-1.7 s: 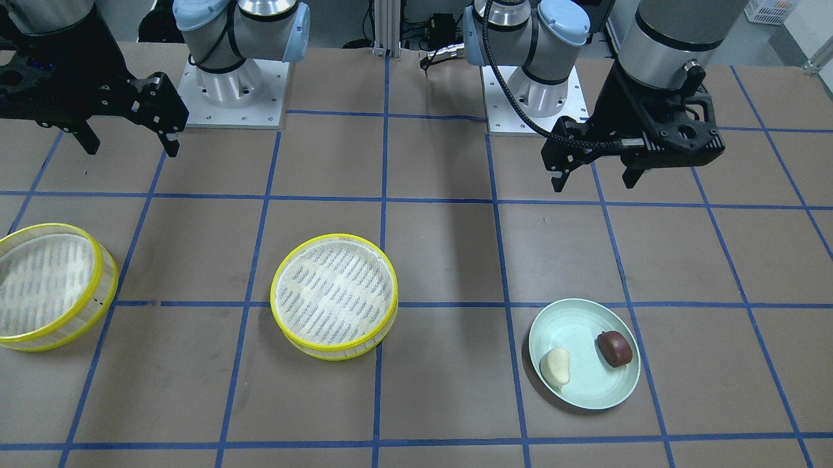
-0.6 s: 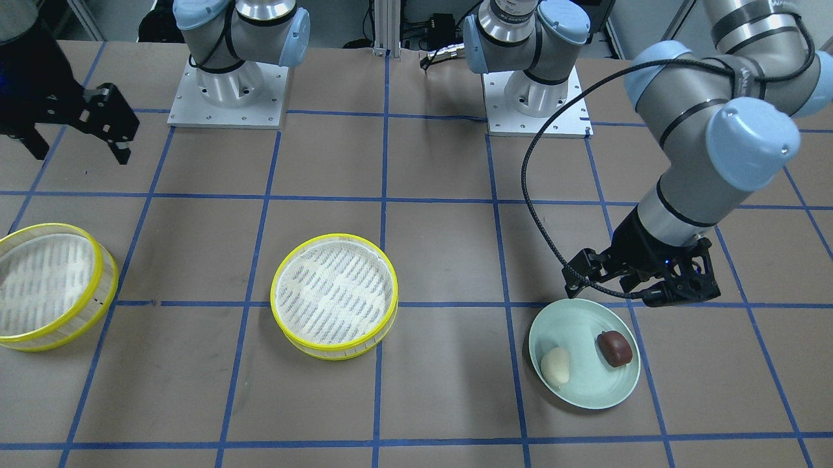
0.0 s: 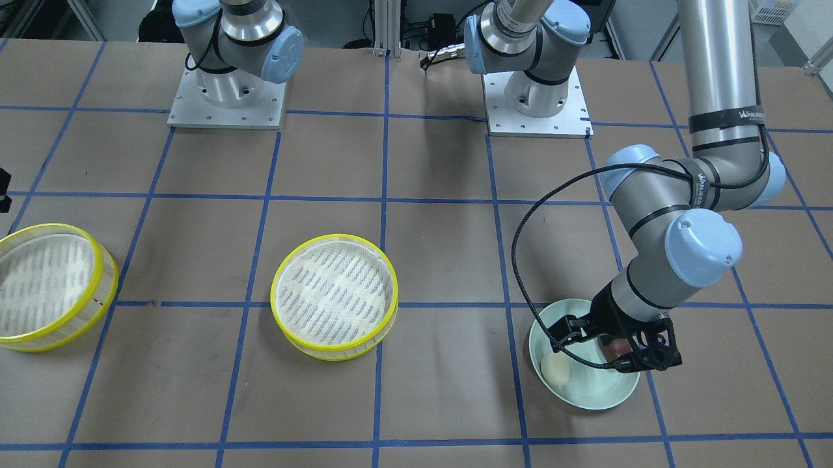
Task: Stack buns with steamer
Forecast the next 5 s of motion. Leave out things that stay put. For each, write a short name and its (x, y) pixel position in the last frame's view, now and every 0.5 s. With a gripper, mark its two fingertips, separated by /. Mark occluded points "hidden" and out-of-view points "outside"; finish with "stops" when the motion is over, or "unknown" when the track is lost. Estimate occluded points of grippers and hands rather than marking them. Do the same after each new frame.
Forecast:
white bun: (556, 367) hidden hidden hidden (431, 333) (376, 301) (353, 292) (350, 298) (347, 303) hidden hidden
yellow-rimmed steamer tray: (47, 286) (47, 286) (46, 284) (45, 276) (43, 269) (47, 259) (93, 259) (157, 264) (221, 269) (269, 274) (309, 280)
robot's left gripper: (599, 341)/(554, 348) (588, 354)/(545, 362) (575, 359)/(541, 366) (563, 365)/(558, 366) (468, 338)/(465, 339) (360, 292)/(357, 293) (355, 295)/(338, 298) (366, 294)/(324, 300) (395, 299)/(342, 306) (527, 325)/(476, 333) (626, 333)/(580, 341)
robot's right gripper: (5, 206)/outside outside outside outside outside outside (13, 261)/(7, 261) (85, 259)/(79, 259) (157, 262)/(151, 262) (214, 262)/(208, 261) (252, 267)/(247, 267)

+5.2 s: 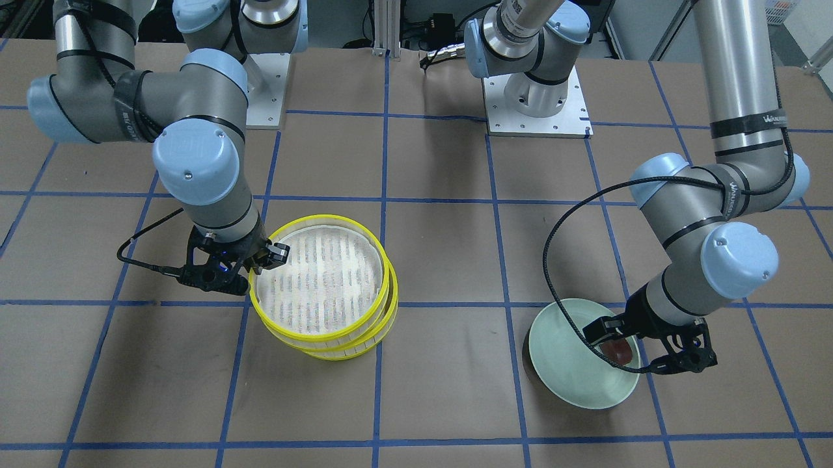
brown bun: (614, 347) (615, 348) (616, 348) (617, 348) (630, 348) (563, 321) (478, 286) (412, 263) (394, 264) (376, 265) (366, 265)
robot's left gripper: (633, 335)/(588, 343) (634, 337)/(593, 346) (627, 341)/(595, 349) (615, 347)/(611, 348) (629, 347)/(625, 347) (626, 314)/(621, 315) (514, 275)/(510, 276) (392, 254)/(388, 255) (372, 259)/(352, 262) (388, 253)/(337, 258) (470, 271)/(412, 275)
robot's right gripper: (258, 268)/(253, 267) (268, 269)/(263, 268) (270, 270)/(266, 269) (275, 268)/(270, 267) (277, 271)/(259, 268) (274, 245)/(213, 235) (250, 185)/(176, 175) (235, 174)/(158, 173) (203, 169)/(125, 165) (211, 167)/(133, 161) (219, 168)/(143, 163)

